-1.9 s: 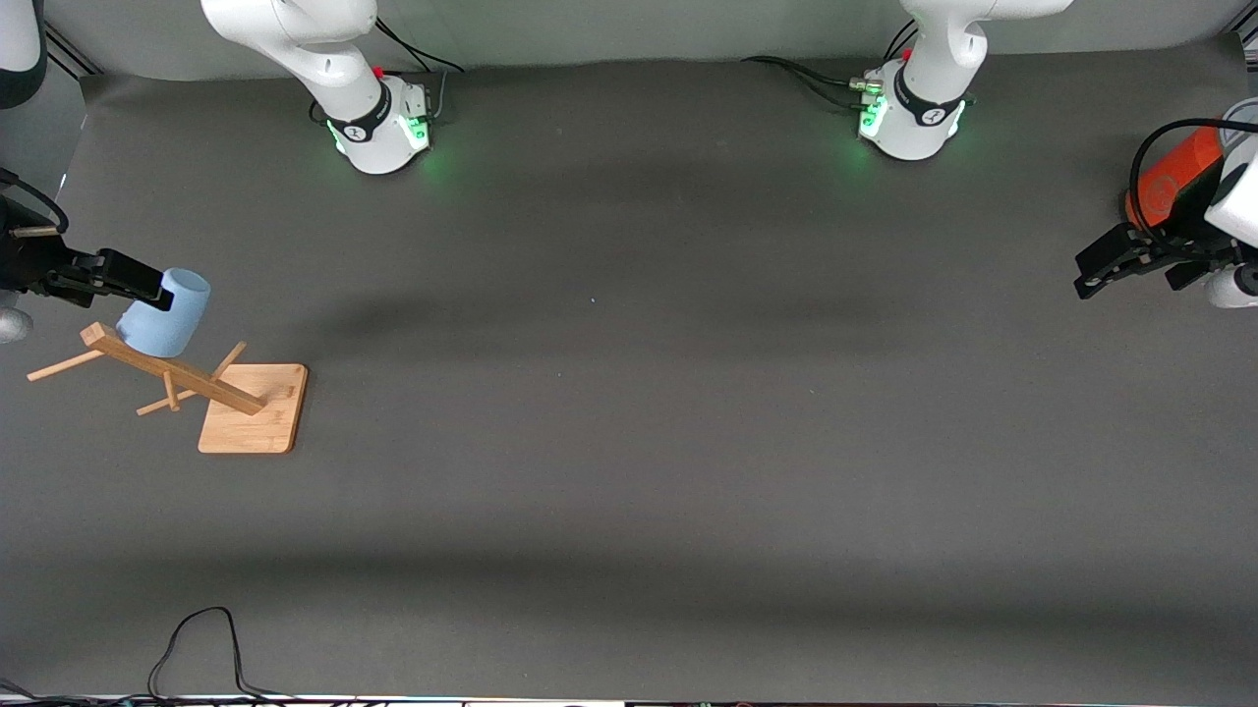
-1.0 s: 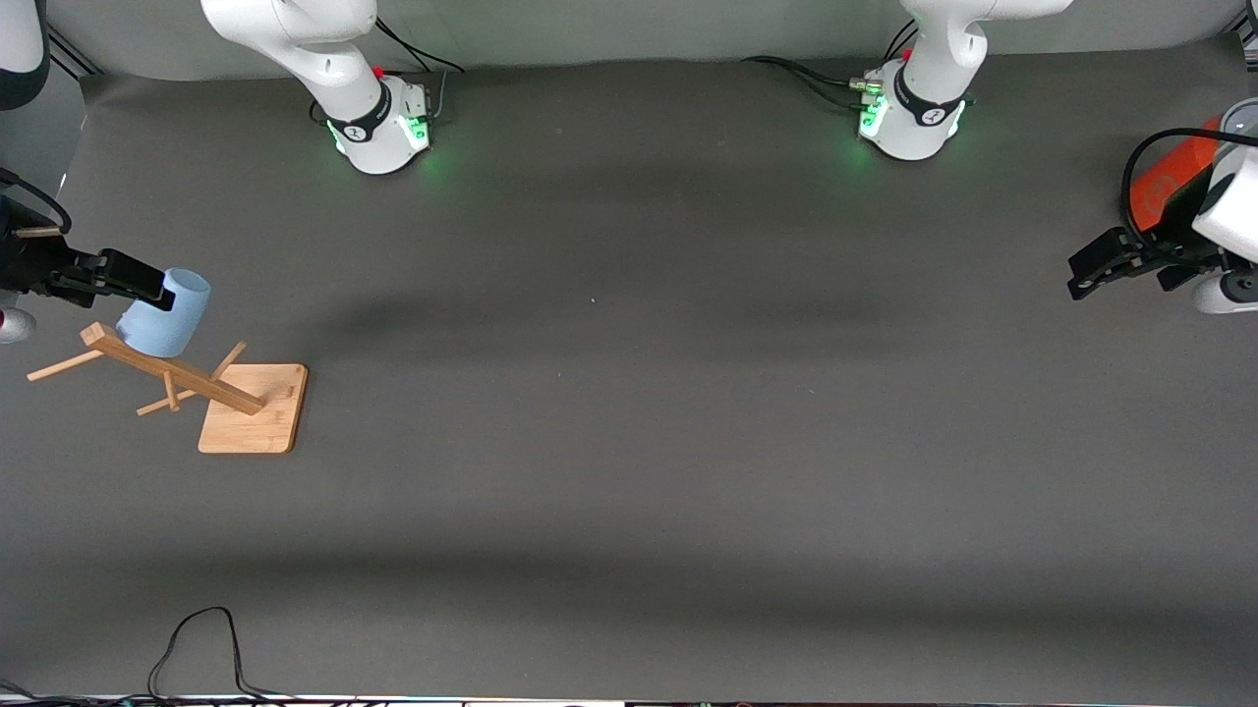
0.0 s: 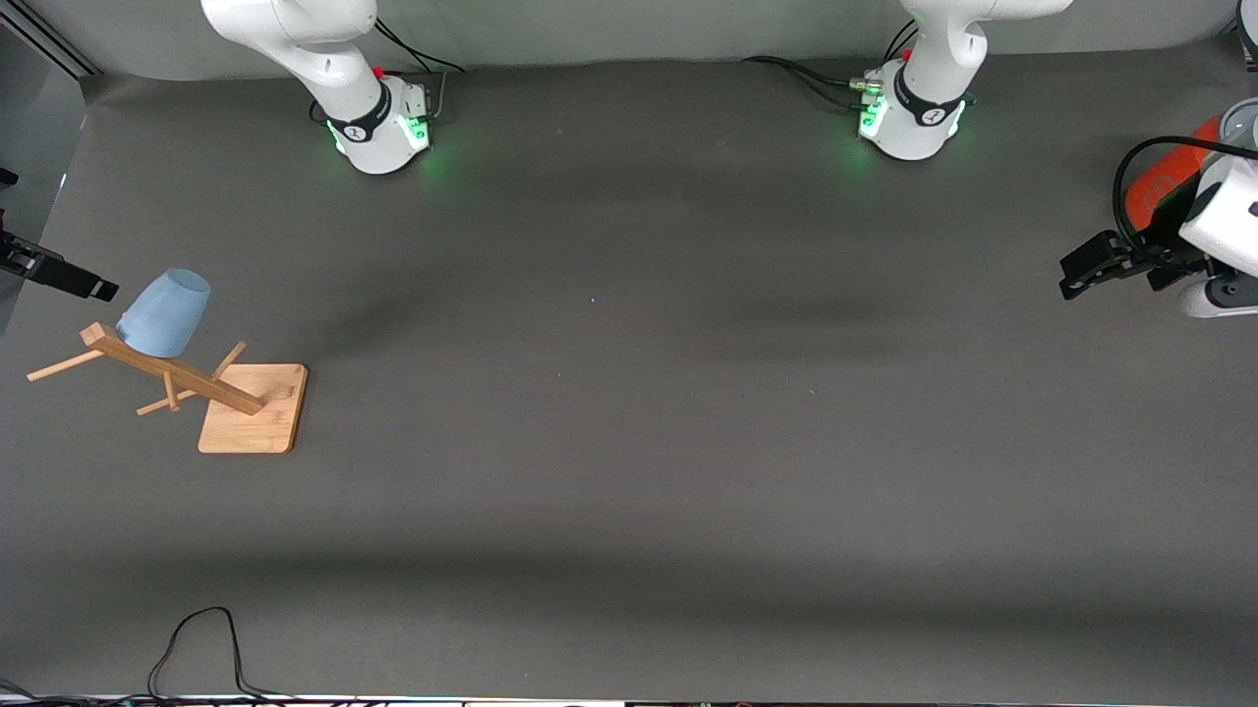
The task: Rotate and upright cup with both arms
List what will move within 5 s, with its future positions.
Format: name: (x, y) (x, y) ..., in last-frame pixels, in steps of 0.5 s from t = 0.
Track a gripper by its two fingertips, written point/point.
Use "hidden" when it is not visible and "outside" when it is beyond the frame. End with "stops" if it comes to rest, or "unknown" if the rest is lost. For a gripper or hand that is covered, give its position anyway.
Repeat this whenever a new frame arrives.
light blue cup: (165, 312) (165, 312) (165, 312) (167, 312) (167, 312) (168, 309) (181, 286) (302, 241) (444, 247) (590, 267) (673, 284)
robot's left gripper: (1068, 292)/(1149, 284) (1072, 292)/(1154, 284) (1076, 293)/(1156, 284) (1080, 293)/(1162, 283) (1098, 286)/(1185, 275) (1086, 290)/(1169, 280) (1082, 291)/(1164, 282) (1079, 290)/(1161, 283) (1077, 286)/(1160, 282) (1072, 288)/(1154, 283) (1085, 292)/(1166, 286)
robot's right gripper: (53, 266)/(111, 293) (60, 254)/(99, 301) (103, 277)/(135, 320) (146, 292)/(174, 333) (157, 297)/(182, 334) (159, 300)/(182, 334) (169, 275)/(194, 308) (285, 226)/(307, 266) (468, 209)/(484, 256) (613, 241)/(618, 287) (674, 268)/(671, 308)

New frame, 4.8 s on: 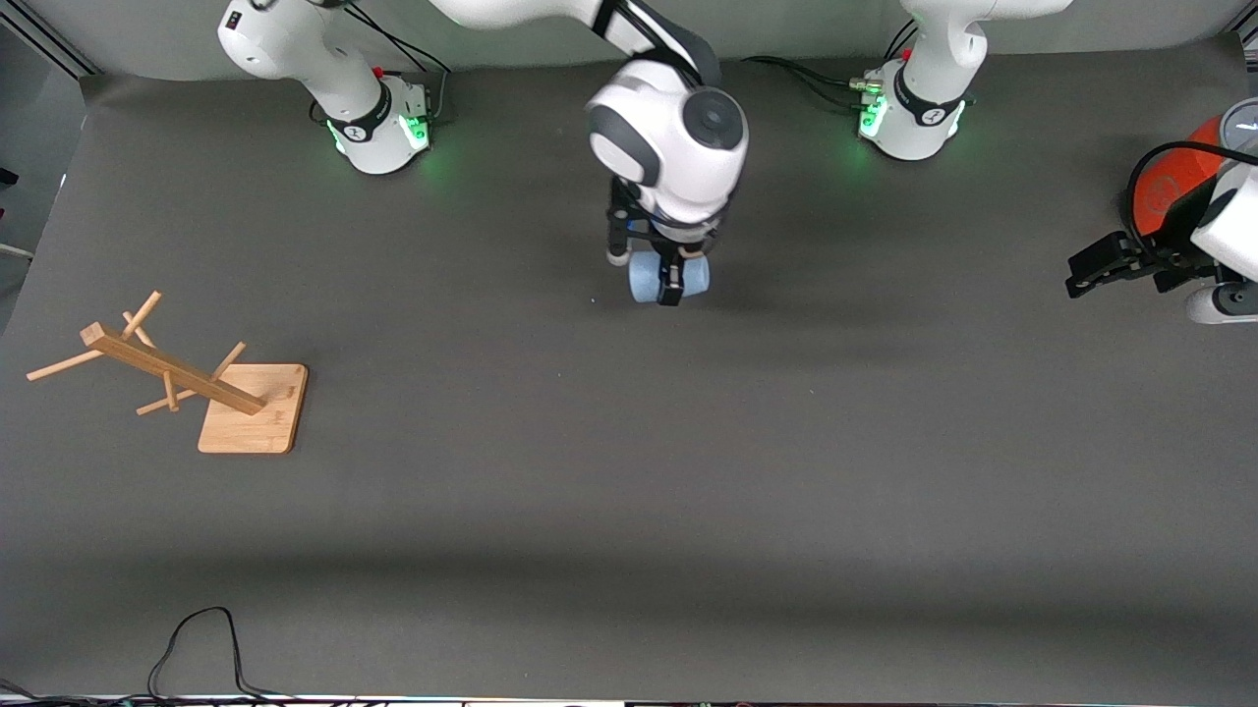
light blue cup: (668, 277) (679, 291) (681, 300) stops
robot's left gripper: (1073, 290)/(1155, 285) (1080, 297)/(1159, 291) (1081, 306)/(1158, 300) (1067, 312)/(1143, 306) (1071, 312)/(1147, 307) (1066, 299)/(1142, 294) (971, 293)/(1047, 280) (834, 289)/(906, 262) (720, 289)/(779, 263) (654, 274)/(699, 256) (639, 276)/(680, 259)
robot's right gripper: (659, 256)/(659, 298) (680, 276)/(675, 313) (679, 283)/(674, 320) (681, 278)/(676, 322) (684, 274)/(679, 319) (661, 232)/(657, 285) (468, 213)/(489, 278) (246, 226)/(294, 278) (110, 267)/(170, 295) (82, 303)/(152, 311) (75, 320)/(153, 315)

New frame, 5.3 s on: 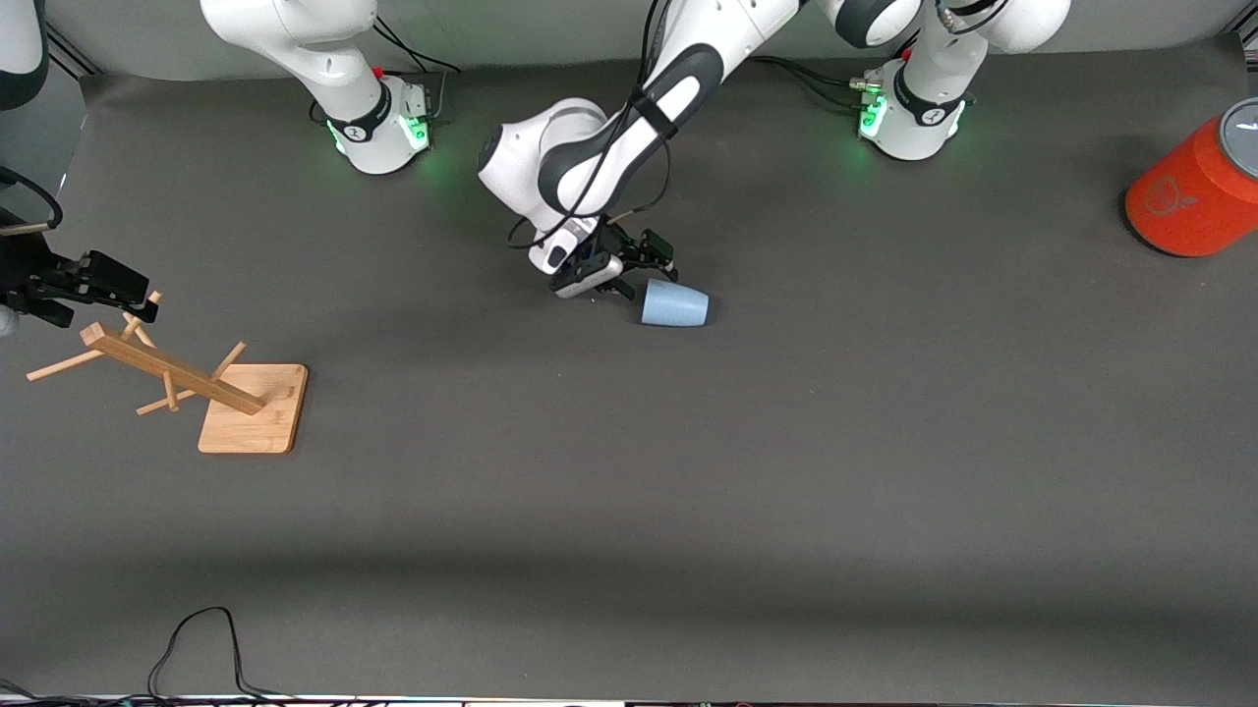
light blue cup: (674, 304) (674, 304) (667, 313) hidden (692, 342) (694, 335) (684, 325) (681, 325) stops
robot's left gripper: (635, 295)/(676, 278) (652, 305)/(682, 291) (668, 306)/(675, 302) (681, 320)/(686, 318) (692, 326)/(697, 324) (730, 331)/(734, 329) (690, 309)/(694, 306) (693, 314)/(696, 311) (688, 316)/(700, 304) (678, 320)/(719, 288) (768, 319)/(831, 297)

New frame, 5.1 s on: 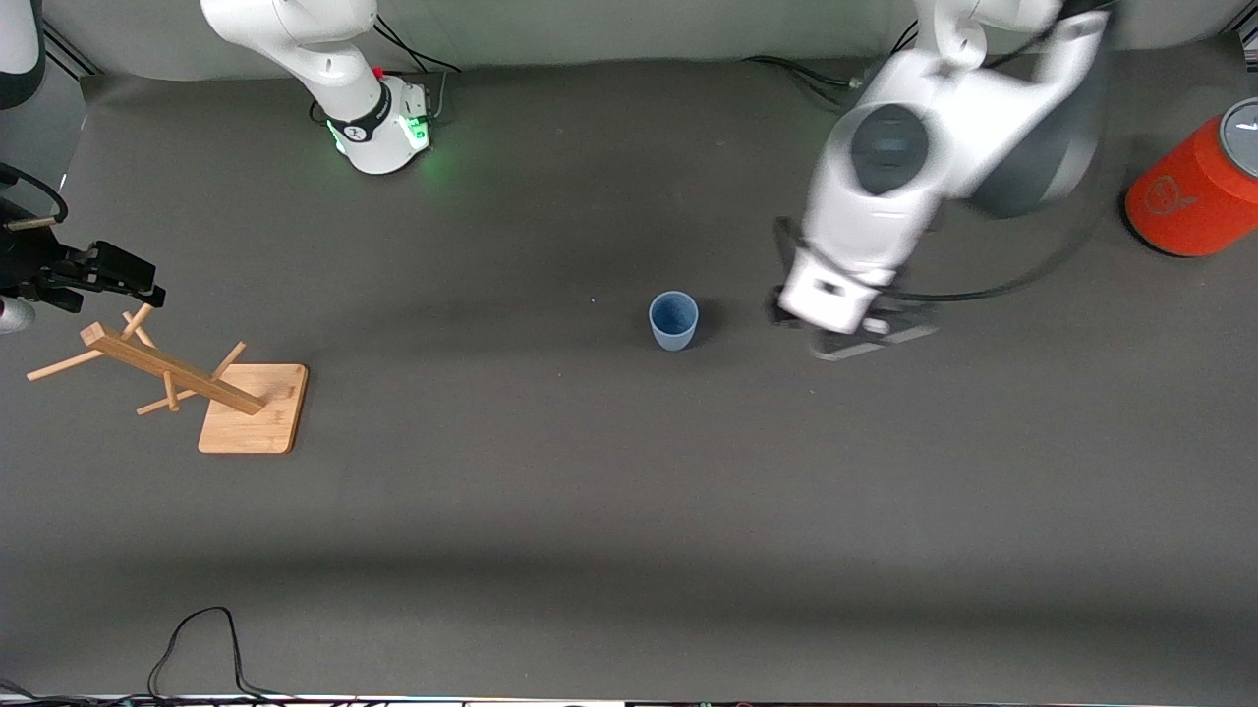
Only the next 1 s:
robot's left gripper: (804, 321)/(871, 302) (1002, 320)/(1084, 309) (1088, 253)/(1179, 247)

